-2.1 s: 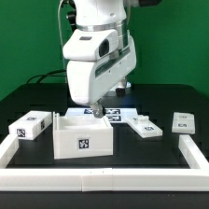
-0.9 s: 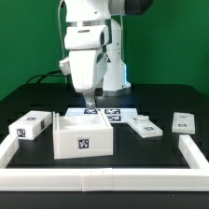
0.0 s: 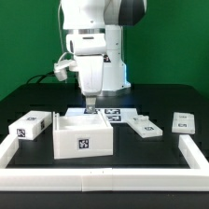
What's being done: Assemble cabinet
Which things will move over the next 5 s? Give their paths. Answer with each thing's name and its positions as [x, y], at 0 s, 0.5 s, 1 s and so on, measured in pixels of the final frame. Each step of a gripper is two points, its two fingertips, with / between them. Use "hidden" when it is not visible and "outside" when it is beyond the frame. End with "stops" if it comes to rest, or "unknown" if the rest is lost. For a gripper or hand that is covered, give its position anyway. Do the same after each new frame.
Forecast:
white cabinet body: [82, 135] [82, 135] [82, 135] [82, 135] [77, 133] [78, 133] [104, 140] [125, 145] [139, 147] [156, 152] [158, 153]
gripper: [90, 111]/[85, 102] [91, 114]/[87, 104] [90, 125]/[87, 113] [89, 127]/[88, 118] [88, 123]/[88, 122] [88, 123]/[88, 122] [115, 129]/[115, 128] [131, 133]/[131, 132] [148, 135]/[147, 134] [163, 140]/[163, 139] [166, 141]/[166, 140]

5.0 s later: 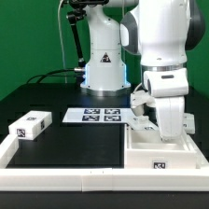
white cabinet door with handle: [184, 123] [184, 123] [184, 123] [184, 123] [184, 123] [184, 123] [184, 123] [182, 122] [177, 117] [171, 114] [165, 114]
gripper: [166, 141]/[166, 140] [165, 142]/[163, 134] [161, 120]/[163, 110] [176, 117]/[180, 107] [176, 117]/[181, 107] [182, 119]/[186, 110] [186, 123]/[188, 114] [183, 122]/[184, 118] [183, 119]/[183, 118] [166, 110]/[166, 109] [164, 110]/[164, 109]

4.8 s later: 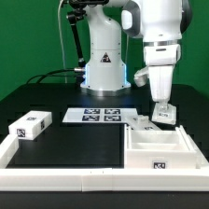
white cabinet door with handle: [165, 113] [165, 115] [165, 116] [164, 117] [164, 117] [162, 118] [161, 120] [162, 121] [164, 122] [166, 129] [168, 135]
gripper: [165, 110]/[165, 109] [164, 111]/[164, 111] [165, 113]/[164, 112] [164, 114]/[164, 113] [163, 114]/[163, 114] [162, 115]/[162, 114] [161, 116]/[161, 115] [161, 116]/[161, 115] [163, 119]/[163, 118] [166, 121]/[165, 120] [168, 132]/[167, 130]

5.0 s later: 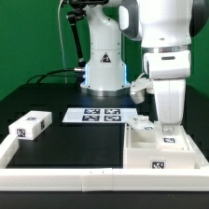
gripper: [168, 132]/[167, 130] [168, 137]/[168, 135] [168, 136]/[167, 135] [161, 127]/[160, 118] [155, 111]/[153, 102] [156, 111]/[152, 102] [164, 112]/[150, 104] [160, 113]/[144, 105] [152, 118]/[137, 111] [152, 125]/[138, 116] [146, 122]/[143, 120]

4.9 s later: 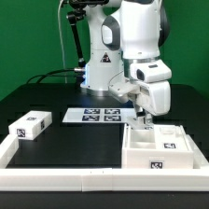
white cabinet door with handle: [144, 126] [142, 125] [140, 121] [137, 116] [135, 116] [135, 116] [137, 116] [137, 117] [137, 119] [135, 120] [134, 119]
gripper: [148, 124]/[141, 119] [145, 122]/[144, 121] [142, 118]/[141, 117] [140, 111]/[139, 110] [136, 113]/[136, 112] [138, 113]/[138, 112] [140, 112]/[140, 111] [139, 113]/[139, 112] [140, 116]/[140, 115] [140, 116]/[139, 115] [135, 116]/[135, 115]

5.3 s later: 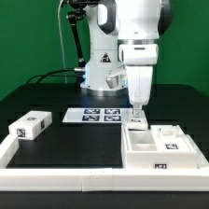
white cabinet body: [157, 154] [156, 153] [154, 153] [155, 153] [155, 153] [154, 153] [152, 153] [153, 153] stops
white cabinet door with handle: [169, 140] [168, 139] [166, 138] [166, 139] [166, 139] [165, 139] [164, 138] [165, 138] stops
white cabinet door with handle: [135, 119] [135, 119] [132, 120] [134, 121] [133, 120] [132, 120] [131, 121] [132, 123] [135, 129] [138, 136] [139, 139]
gripper: [138, 115]/[138, 114] [137, 116]/[137, 115] [134, 116]/[134, 115] [136, 116]/[136, 115] [134, 116]/[134, 115] [133, 116]/[133, 115] [132, 117]/[132, 116] [133, 119]/[133, 118] [137, 125]/[137, 124] [140, 132]/[139, 131] [141, 136]/[140, 135]

